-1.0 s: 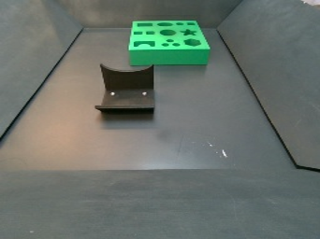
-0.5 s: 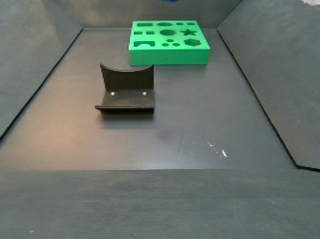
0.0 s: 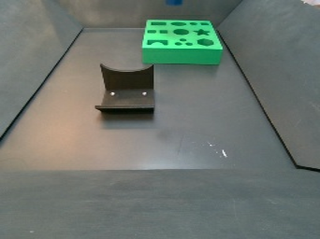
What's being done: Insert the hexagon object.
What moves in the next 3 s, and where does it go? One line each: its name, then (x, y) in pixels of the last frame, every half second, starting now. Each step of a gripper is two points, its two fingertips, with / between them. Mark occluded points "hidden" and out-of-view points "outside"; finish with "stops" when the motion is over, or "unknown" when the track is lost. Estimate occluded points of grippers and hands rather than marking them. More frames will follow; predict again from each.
blue hexagonal peg: (174, 2) (190, 12) (197, 14) (204, 16) (210, 18) (209, 20) (209, 22)
robot gripper: outside outside outside outside (202, 2)/(223, 3) (200, 11)/(221, 12) (199, 18)/(219, 19)

